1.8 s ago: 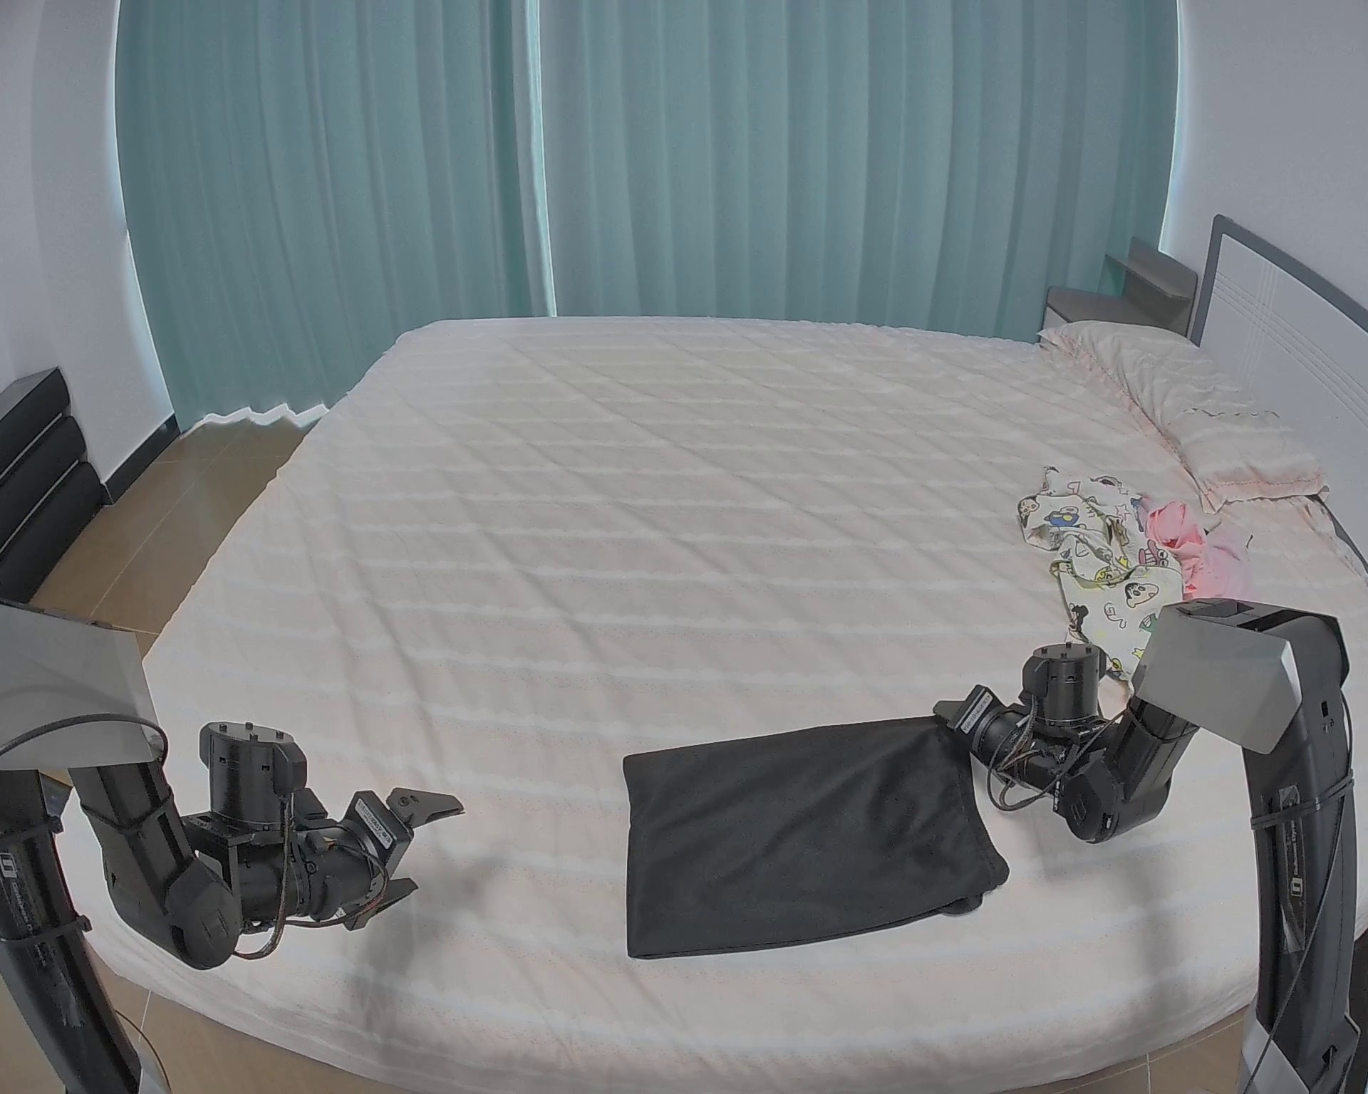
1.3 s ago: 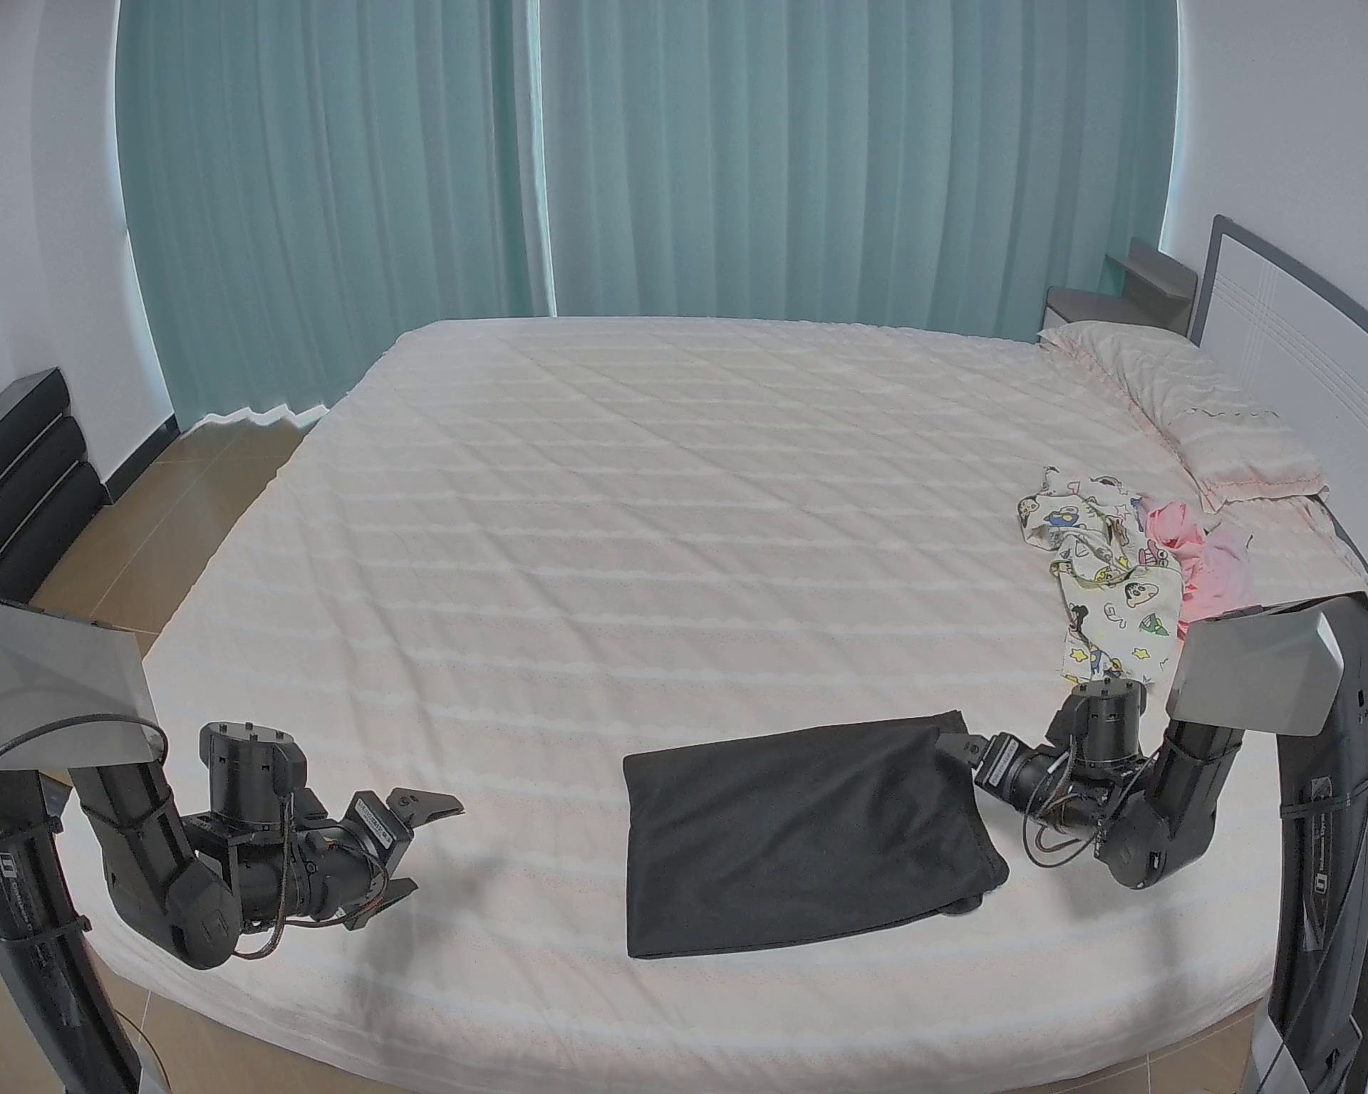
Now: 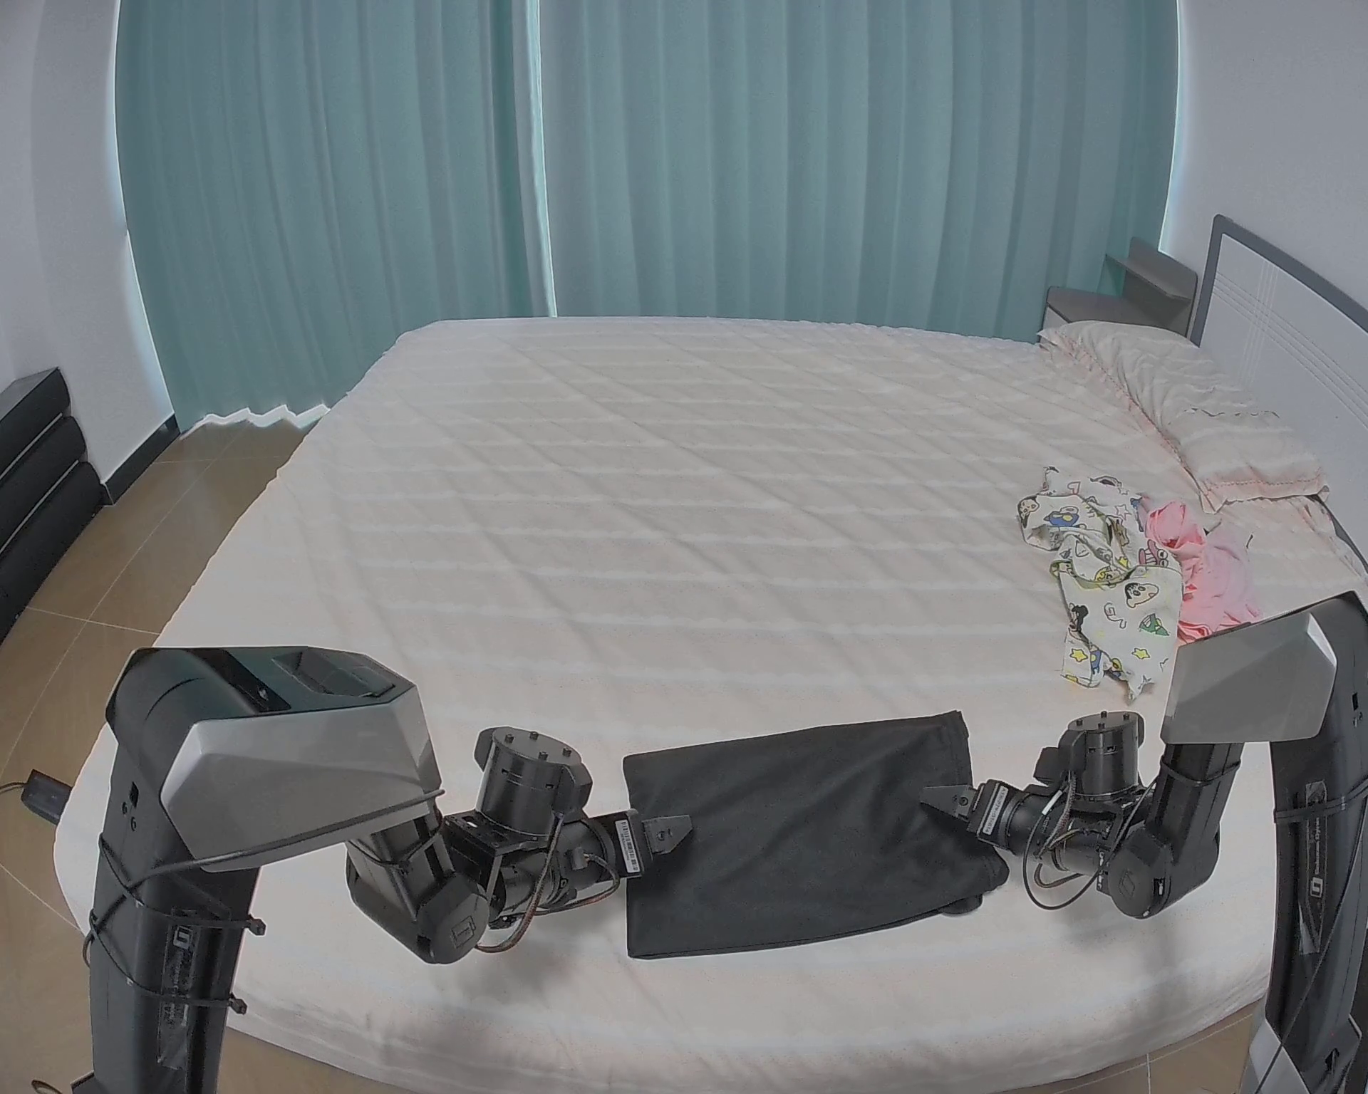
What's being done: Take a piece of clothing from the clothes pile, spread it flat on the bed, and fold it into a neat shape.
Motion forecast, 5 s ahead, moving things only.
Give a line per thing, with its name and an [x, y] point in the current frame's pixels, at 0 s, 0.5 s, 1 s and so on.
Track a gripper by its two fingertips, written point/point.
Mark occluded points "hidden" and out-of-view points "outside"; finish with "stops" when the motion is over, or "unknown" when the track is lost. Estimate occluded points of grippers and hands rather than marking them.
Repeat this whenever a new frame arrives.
black folded garment: [808, 835] [808, 835] [808, 835] [808, 835] [808, 835] [808, 835] [808, 835] [811, 842] [814, 848] [818, 853] [826, 858]
robot's left gripper: [593, 838]/[683, 822] [628, 827]/[718, 811] [666, 829]/[755, 812] [669, 829]/[755, 810] [668, 832]/[755, 814] [668, 832]/[755, 814] [703, 825]/[717, 822] [702, 827]/[710, 824] [707, 818]/[715, 815] stops
robot's right gripper: [926, 793]/[988, 820] [924, 790]/[986, 818] [921, 791]/[983, 819] [914, 783]/[974, 805] [877, 800]/[940, 808] [849, 812]/[910, 815] [882, 808]/[887, 809] [888, 815]/[893, 816] [895, 810]/[901, 812] [911, 812]/[916, 813] [917, 816]/[922, 817]

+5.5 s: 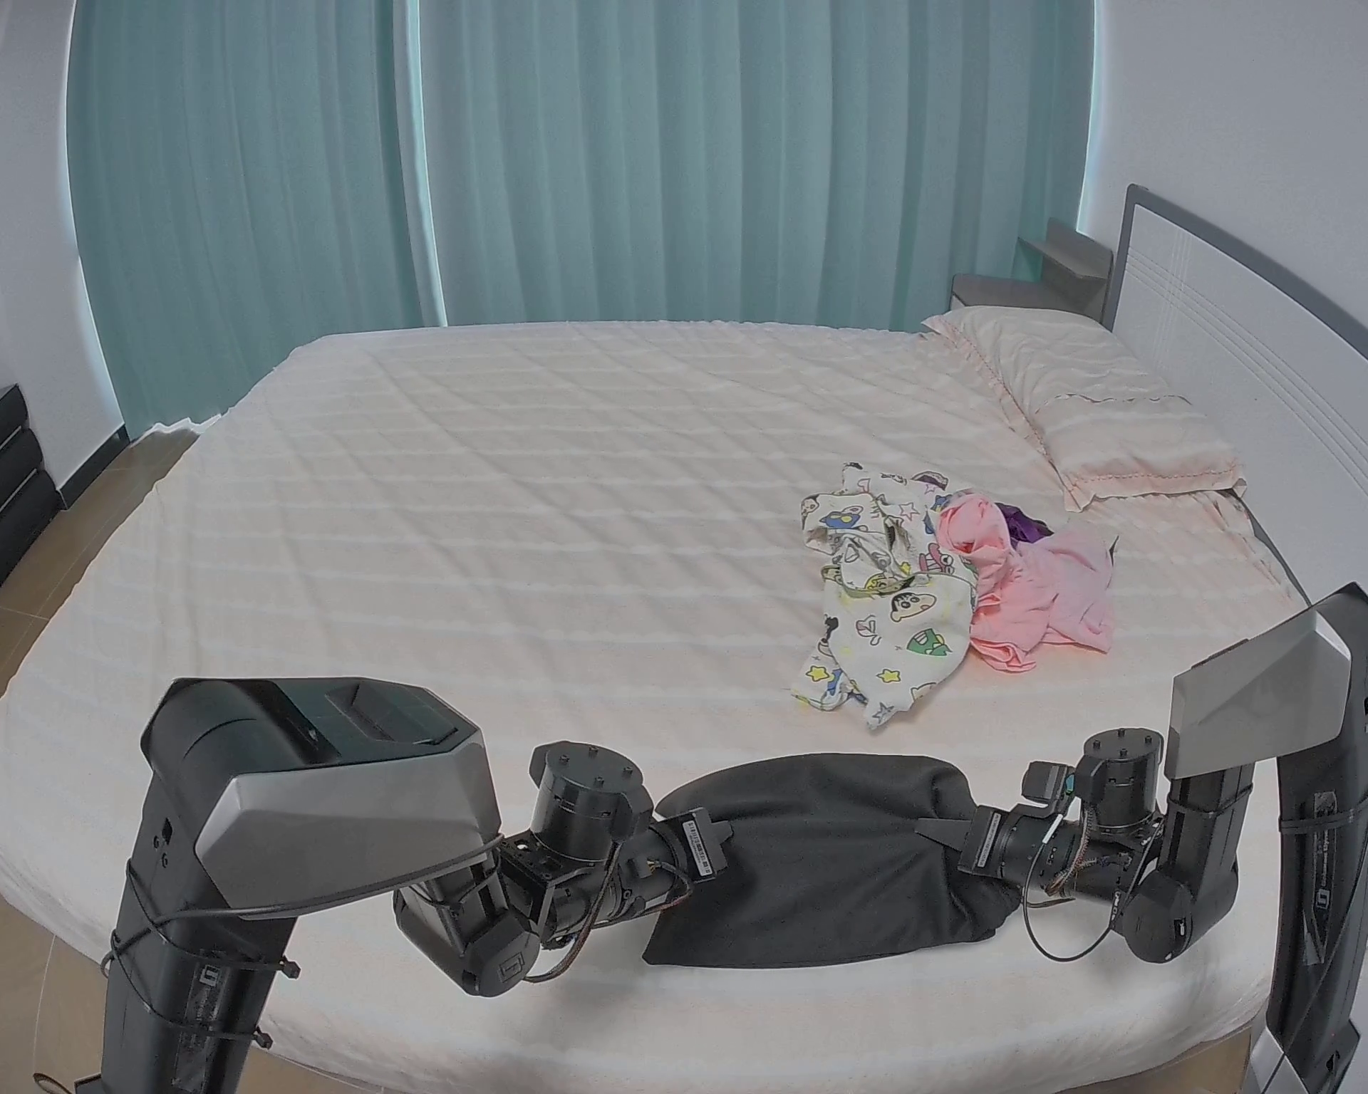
robot's left gripper: [715, 828]/[723, 825] [713, 833]/[721, 830] [651, 854]/[738, 830] [630, 814]/[716, 788] [643, 825]/[727, 797] [680, 789]/[687, 786] [661, 770]/[667, 767] [633, 780]/[695, 754] [626, 788]/[705, 754] stops
robot's right gripper: [923, 821]/[928, 822] [923, 824]/[928, 825] [912, 829]/[969, 843] [938, 786]/[990, 808] [938, 783]/[990, 805] [937, 784]/[989, 805] [934, 778]/[985, 804] [912, 770]/[961, 802] [896, 757]/[931, 786] [931, 740]/[934, 743] [918, 728]/[961, 766]

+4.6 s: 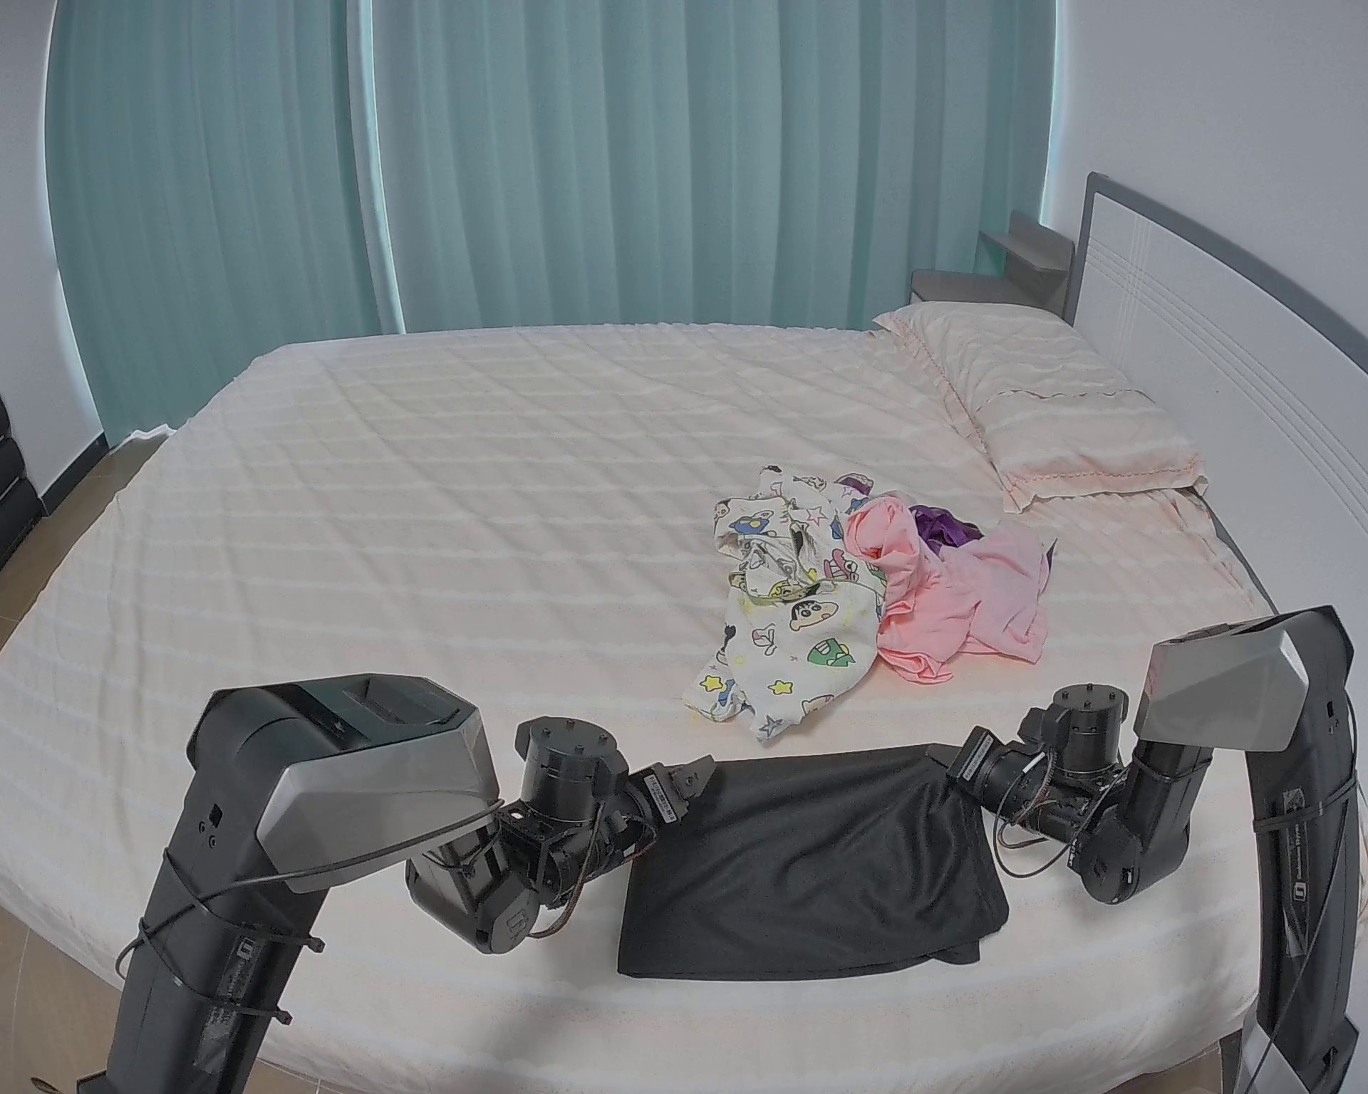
black folded garment: [812, 868] [812, 868] [812, 857] [808, 814] [804, 780] [807, 780] [810, 782] [813, 788] [816, 795] stops
robot's left gripper: [627, 793]/[706, 761] [624, 798]/[703, 766] [611, 819]/[692, 786] [615, 827]/[698, 797] [629, 857]/[717, 838] [667, 860]/[672, 859] [670, 863]/[677, 862] [657, 882]/[664, 881] [614, 889]/[706, 877] [604, 853]/[698, 834] [596, 842]/[689, 819]
robot's right gripper: [933, 747]/[936, 750] [929, 720]/[975, 763] [964, 735]/[1007, 775] [957, 758]/[1004, 791] [936, 788]/[988, 814] [934, 805]/[987, 826] [937, 837]/[946, 840] [952, 875]/[957, 875] [934, 855]/[996, 862] [957, 811]/[1012, 827] [975, 868]/[978, 868]

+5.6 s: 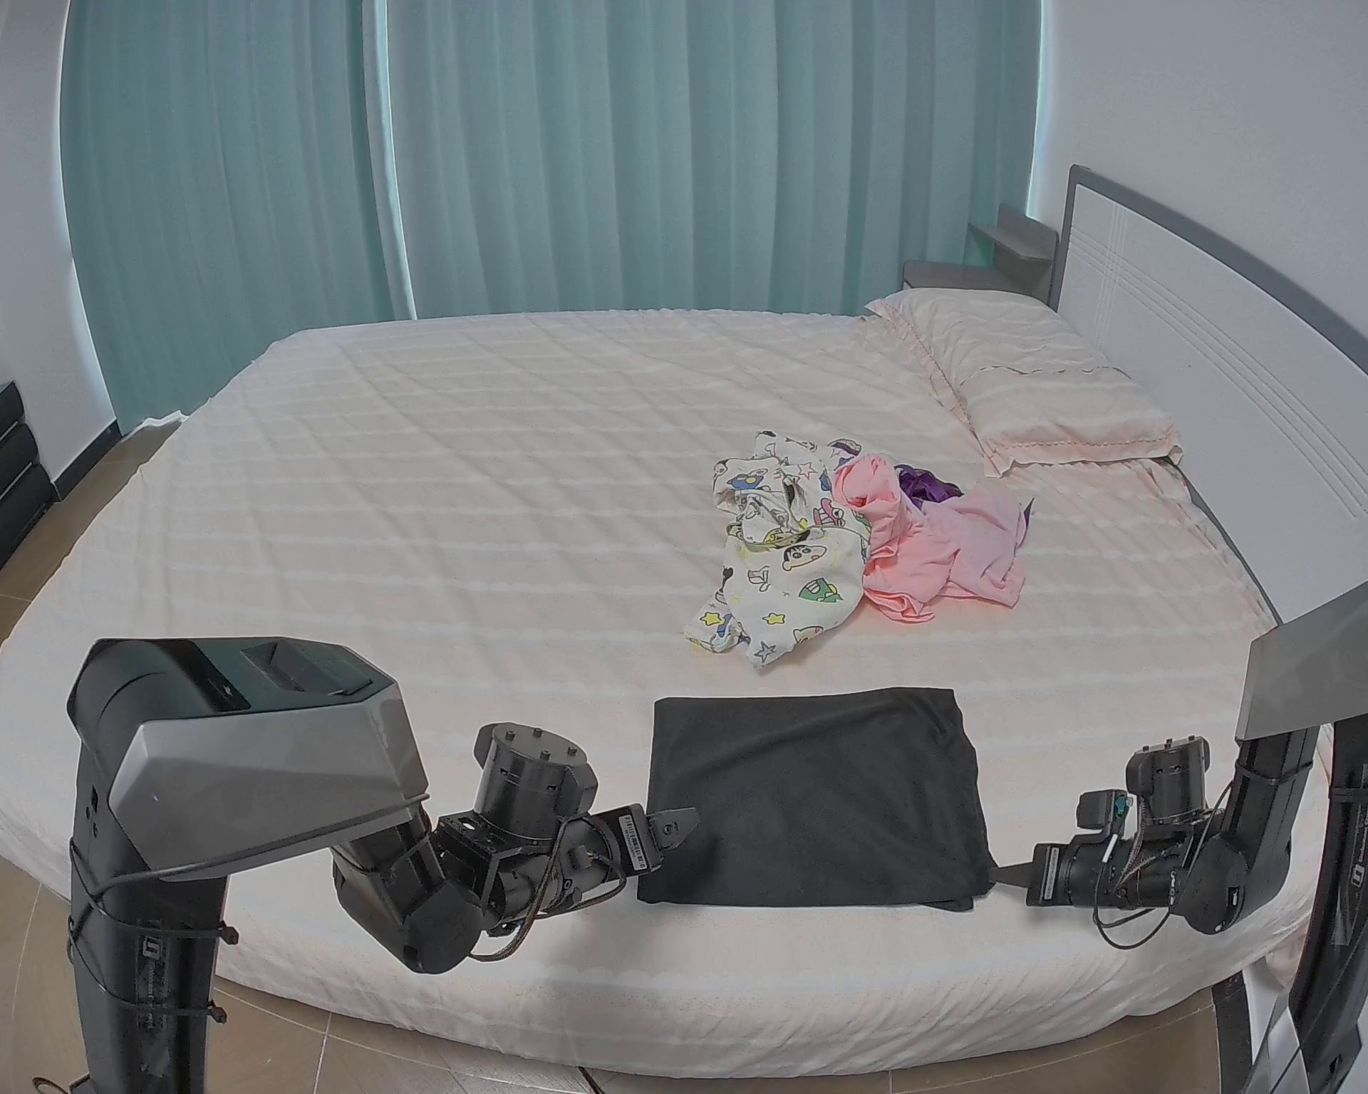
robot's left gripper: [597, 838]/[689, 815] [603, 837]/[692, 808] [605, 847]/[693, 816] [604, 851]/[692, 821] [604, 852]/[692, 823] [605, 833]/[692, 802] [531, 729]/[622, 684] [339, 716]/[427, 668] [174, 770]/[247, 740] [55, 839]/[132, 853] [8, 867]/[84, 880]
robot's right gripper: [992, 873]/[996, 873] [956, 724]/[1002, 746] [917, 688]/[974, 714] [942, 684]/[945, 686] [948, 669]/[955, 672] [957, 648]/[1013, 680] [1035, 653]/[1092, 690] [1168, 616]/[1222, 642] [1237, 777]/[1288, 773] [1268, 917]/[1319, 877] [1271, 939]/[1346, 868]

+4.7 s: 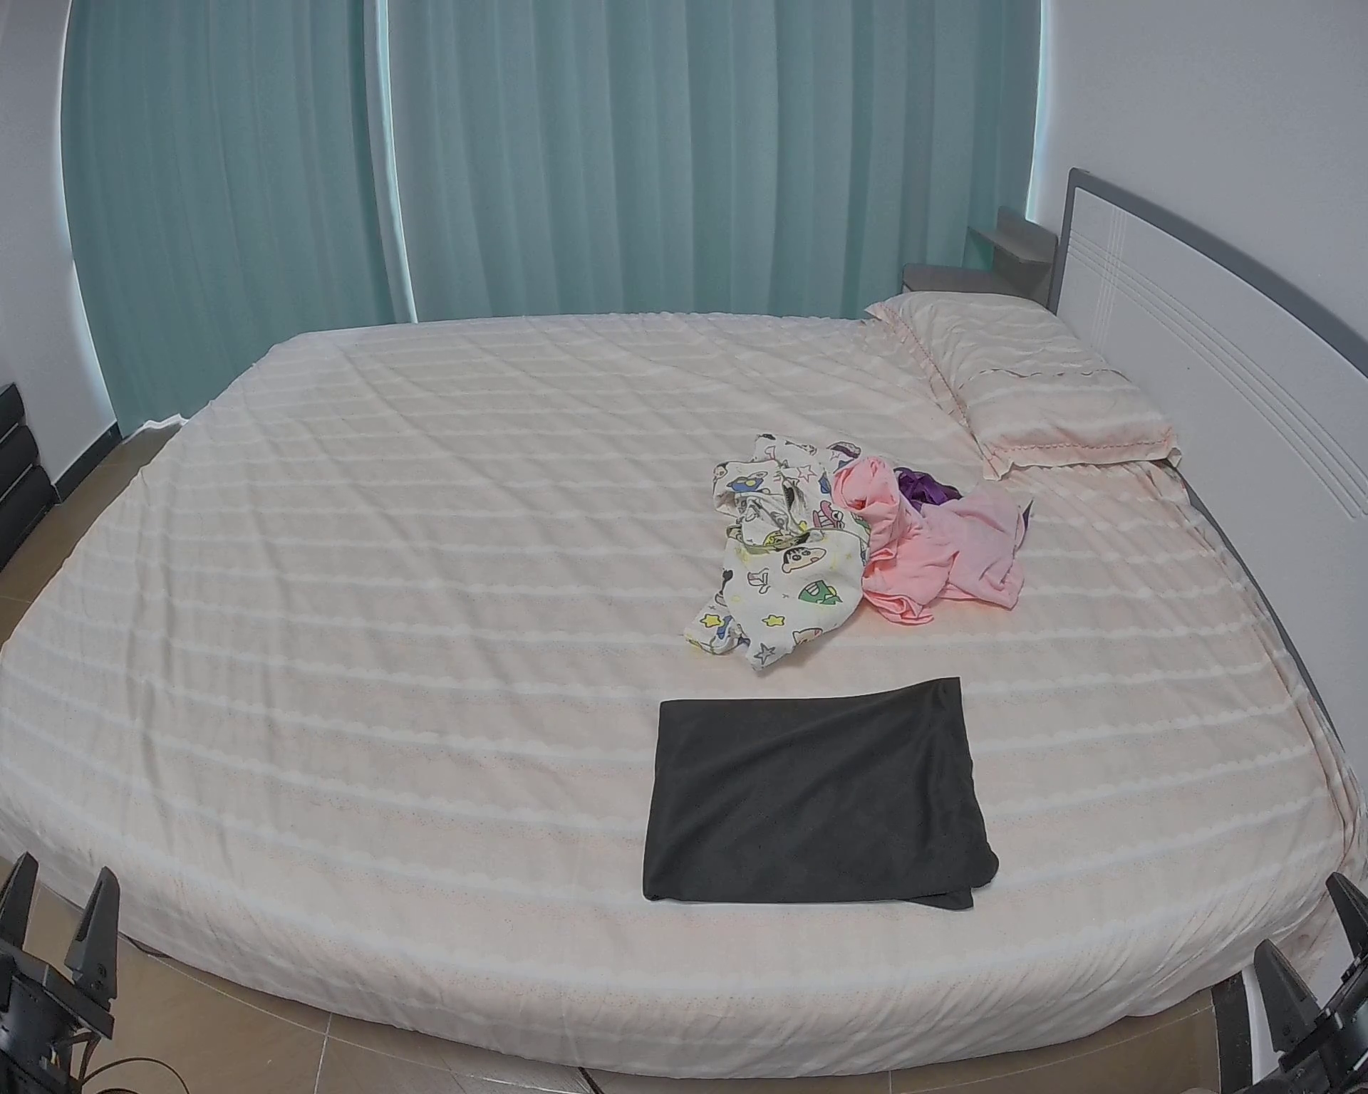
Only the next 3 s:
robot's left gripper: [33, 858]/[110, 874] outside/[71, 880] [30, 891]/[123, 931] [64, 900]/[160, 962] [38, 895]/[128, 935] [65, 909]/[161, 963] [69, 913]/[167, 968]
robot's right gripper: [1267, 938]/[1332, 877] [1290, 917]/outside [1295, 911]/outside [1278, 931]/[1348, 876] [1307, 901]/outside [1276, 931]/[1351, 879] [1279, 928]/[1353, 876]

